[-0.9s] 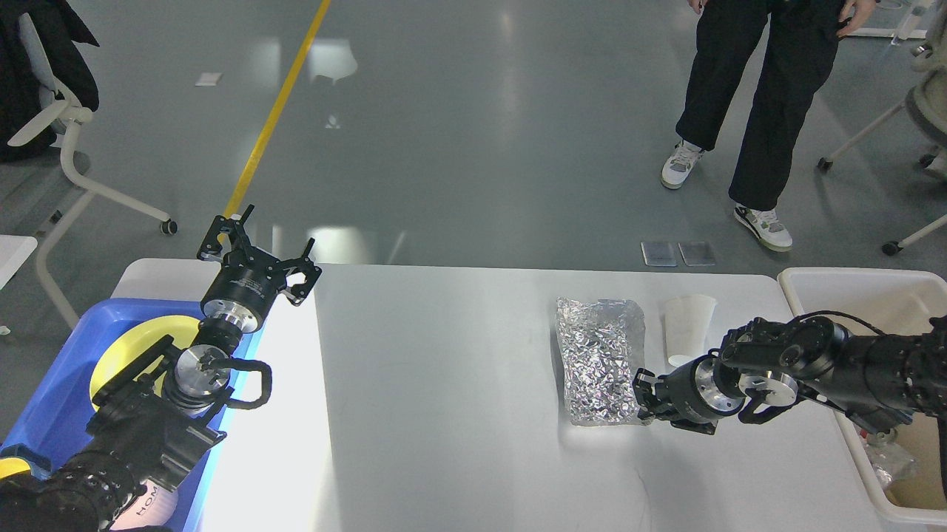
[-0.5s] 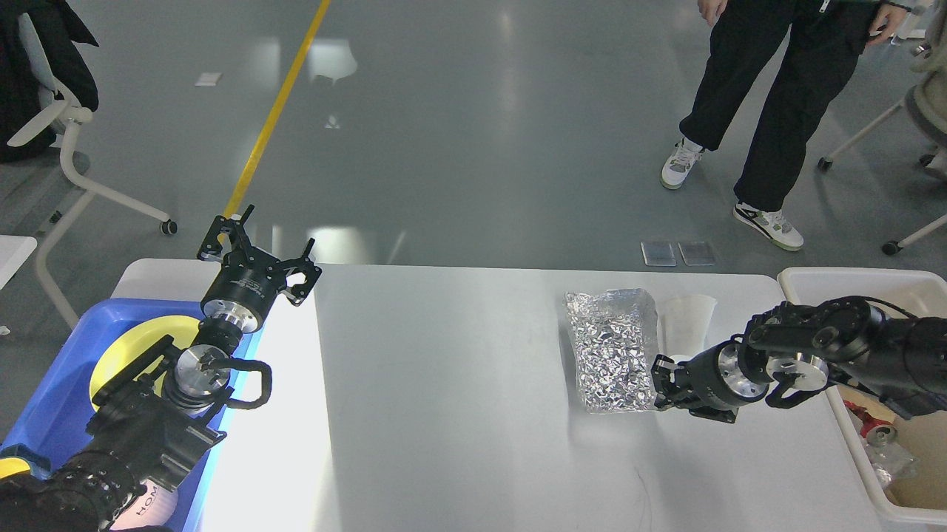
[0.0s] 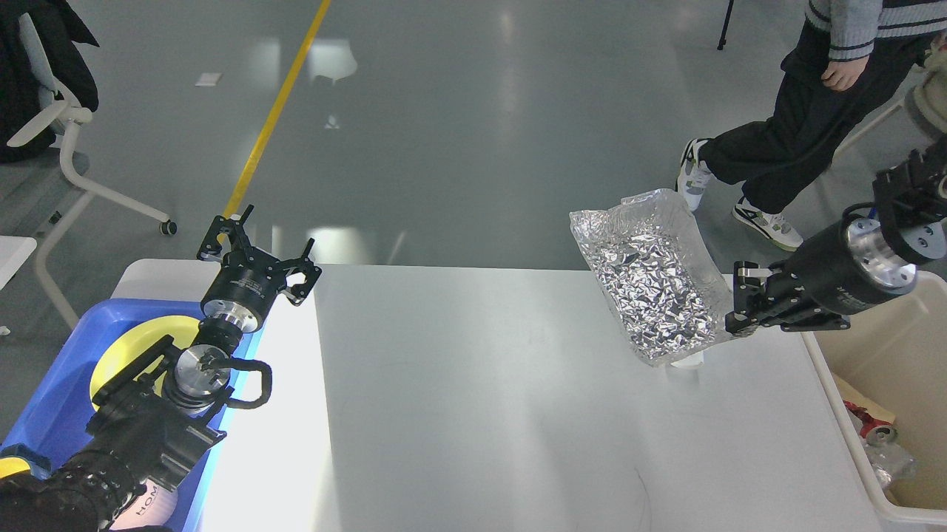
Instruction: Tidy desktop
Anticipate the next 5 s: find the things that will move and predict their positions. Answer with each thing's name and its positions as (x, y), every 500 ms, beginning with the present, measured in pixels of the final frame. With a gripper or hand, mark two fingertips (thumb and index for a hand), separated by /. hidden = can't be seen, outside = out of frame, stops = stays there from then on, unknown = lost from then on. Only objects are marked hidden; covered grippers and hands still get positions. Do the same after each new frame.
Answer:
silver foil bag: (651, 276) (811, 256) (906, 296) (923, 344) (883, 394) (864, 420) stops
human hand on the right: (823, 78)/(832, 89) (900, 145)/(908, 154) (912, 188)/(922, 197) (898, 204)/(911, 213) outside outside outside outside outside outside outside
robot's right gripper: (726, 330)/(726, 330) (847, 290)/(847, 290) outside outside (929, 403)/outside (943, 314)/outside (766, 185)/(826, 216) (658, 322)/(731, 327) (687, 313)/(746, 334) (650, 309)/(703, 331) (669, 312)/(722, 335)

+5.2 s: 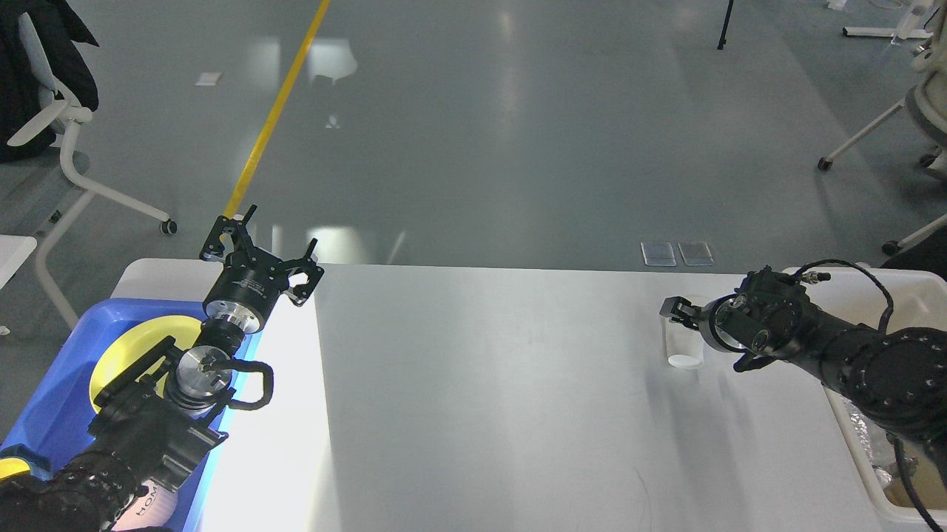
white paper cup: (687, 328) (687, 328) (691, 326) (704, 299) (699, 273) (775, 272) (944, 340) hidden hidden hidden hidden
robot's right gripper: (675, 319)/(728, 341) (673, 334)/(716, 355) (690, 345)/(690, 345) (697, 321)/(697, 321) (684, 265)/(684, 265) (798, 279)/(798, 279) outside (927, 366)/outside (907, 284)/outside (842, 166)/(823, 225) (725, 207)/(683, 251)

